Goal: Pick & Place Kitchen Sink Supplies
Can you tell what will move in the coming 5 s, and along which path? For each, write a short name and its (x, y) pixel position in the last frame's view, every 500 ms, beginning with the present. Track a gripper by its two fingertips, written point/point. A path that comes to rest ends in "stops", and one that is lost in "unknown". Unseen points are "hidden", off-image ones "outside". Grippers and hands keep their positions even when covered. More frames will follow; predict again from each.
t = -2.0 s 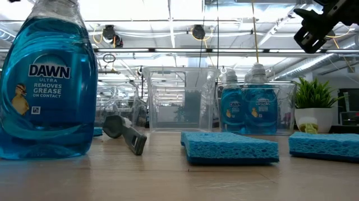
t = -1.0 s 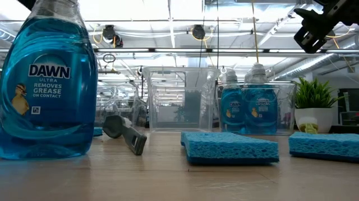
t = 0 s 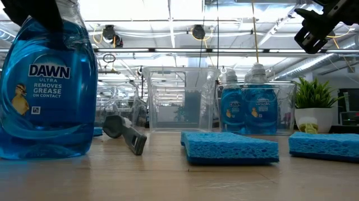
blue Dawn dish soap bottle: (49, 83) (49, 83) (49, 83) (49, 83) (49, 83) (48, 82) (80, 62) (120, 38) (173, 15) (221, 2) (229, 3)
robot's left gripper: (68, 59)/(54, 32) (63, 60)/(43, 31) (66, 61)/(49, 33) (69, 60)/(50, 34) (78, 65)/(69, 45) (73, 64)/(67, 54) (92, 52)/(90, 40) (143, 0)/outside (166, 11)/outside outside outside
robot's right gripper: outside/(297, 8) outside/(303, 4) outside/(302, 4) outside/(302, 4) outside/(302, 4) outside/(302, 4) outside/(302, 4) outside/(302, 4) outside outside outside

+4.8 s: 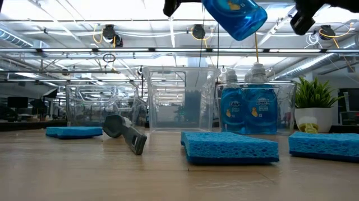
blue Dawn dish soap bottle: (229, 2) (228, 5) (225, 9) (225, 8) (225, 8) (225, 8) (226, 8) (226, 7) (227, 6) (228, 9) (228, 27)
robot's left gripper: outside (215, 2)/outside (214, 3)/outside (214, 2)/outside (214, 2)/outside (214, 2)/outside (215, 1)/outside (215, 1)/outside (212, 7)/outside outside outside
robot's right gripper: outside outside/(267, 6) outside outside outside/(230, 10) outside/(225, 17) outside/(218, 17) outside/(217, 9) outside/(220, 5) outside/(220, 1) (225, 23)/(225, 27)

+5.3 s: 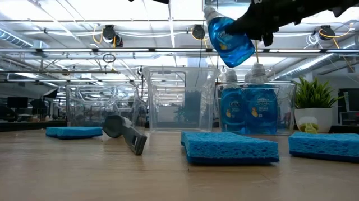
blue Dawn dish soap bottle: (229, 39) (244, 41) (245, 49) (247, 58) (243, 69) (241, 75) (239, 80) (238, 85) (236, 85) (247, 99) (257, 100)
robot's left gripper: (169, 2)/outside (159, 10)/outside (135, 10)/outside (131, 8)/outside stops
robot's right gripper: (225, 30)/(227, 34) (239, 33)/(241, 36) (251, 40)/(253, 44) (243, 51)/(246, 54) (239, 62)/(242, 66) (237, 68)/(240, 71) (237, 74)/(241, 78) (234, 76)/(239, 81) (232, 75)/(236, 82) (231, 74)/(237, 83) (231, 72)/(237, 81)

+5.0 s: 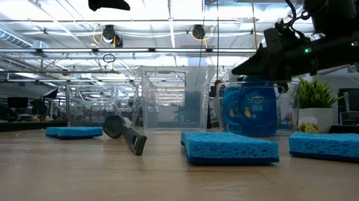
robot's left gripper: (132, 8)/outside (132, 8)/outside (132, 8)/outside (132, 7)/outside (132, 7)/outside (132, 7)/outside (122, 11)/outside (92, 32)/(107, 6) (47, 50)/(73, 28) (59, 51)/(82, 31) (63, 49)/(85, 26)
robot's right gripper: (231, 72)/(237, 81) (235, 39)/(238, 50) outside/(252, 11) outside outside/(258, 2) outside/(258, 2) outside/(258, 2) outside/(258, 3) outside/(257, 5) stops

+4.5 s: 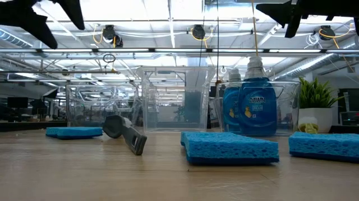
robot's left gripper: (59, 51)/(82, 31) (63, 49)/(85, 26) outside outside outside outside outside outside outside outside outside

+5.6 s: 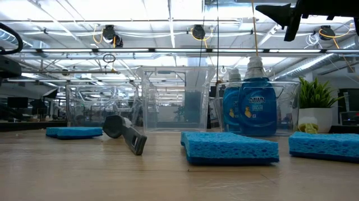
blue dish brush: hidden hidden (77, 8) (106, 4) (148, 7) (174, 29) (178, 54) (182, 80) (178, 87) (176, 101) (174, 116)
robot's left gripper: outside outside (46, 28)/(50, 23) outside (160, 5)/(161, 1) (180, 25)/(181, 22) (182, 52)/(184, 51) (186, 75)/(189, 74) (186, 81)/(188, 80) (184, 86)/(187, 85) (185, 89)/(191, 86)

